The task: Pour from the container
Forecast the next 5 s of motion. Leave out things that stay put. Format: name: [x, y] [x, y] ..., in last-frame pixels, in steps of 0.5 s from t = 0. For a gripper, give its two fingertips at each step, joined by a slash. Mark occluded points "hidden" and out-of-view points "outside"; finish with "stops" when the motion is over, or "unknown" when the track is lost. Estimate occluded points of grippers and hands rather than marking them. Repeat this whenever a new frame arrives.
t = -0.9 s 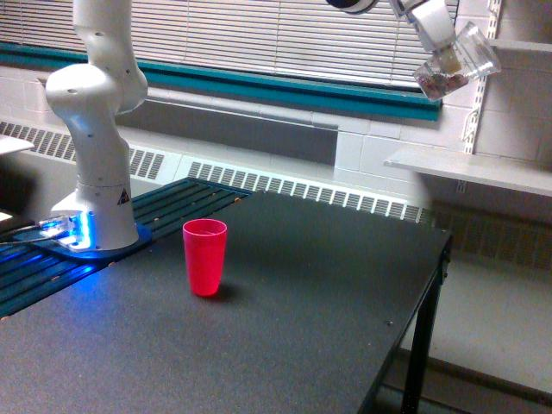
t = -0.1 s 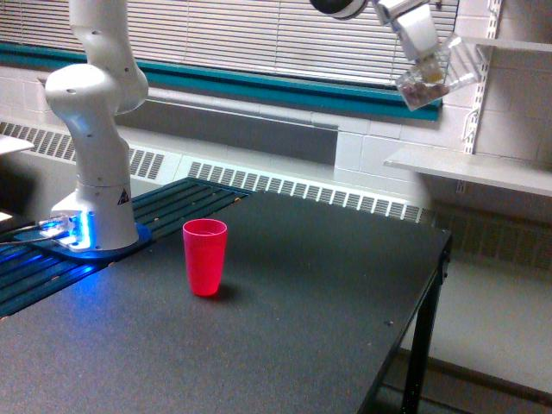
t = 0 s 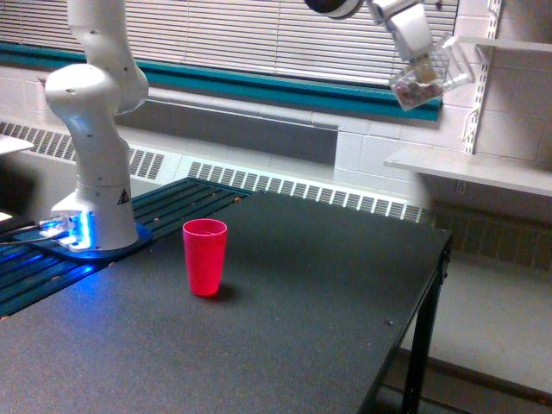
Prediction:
clear plastic cup: [433, 75] [387, 79] [343, 89] [310, 100] [289, 105] [272, 108] [258, 110] [242, 117] [223, 118] [214, 120] [207, 125]
white robot gripper: [426, 79]/[430, 72] [381, 84]/[385, 77] [338, 93]/[341, 86] [304, 103]/[309, 96] [281, 110]/[290, 103] [263, 115]/[274, 108] [247, 118]/[262, 111] [229, 122]/[247, 116] [210, 123]/[229, 117] [200, 126]/[220, 119] [192, 130]/[212, 123]

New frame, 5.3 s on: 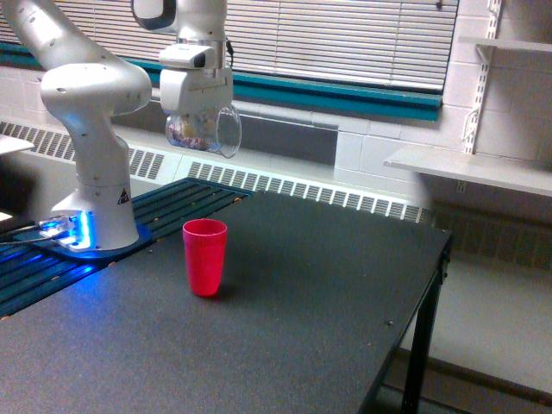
clear plastic cup: [204, 129] [198, 134] [193, 139] [188, 144] [184, 148] [181, 149] [175, 150] [172, 152] [168, 153] [165, 154] [161, 155]
white robot gripper: [188, 135]/[209, 127] [182, 139]/[203, 131] [176, 143]/[197, 135] [171, 148]/[192, 139] [168, 151]/[189, 141] [165, 152]/[186, 143] [160, 153]/[180, 143] [156, 154]/[177, 145] [153, 155]/[174, 145] [150, 156]/[170, 146] [147, 156]/[167, 147]

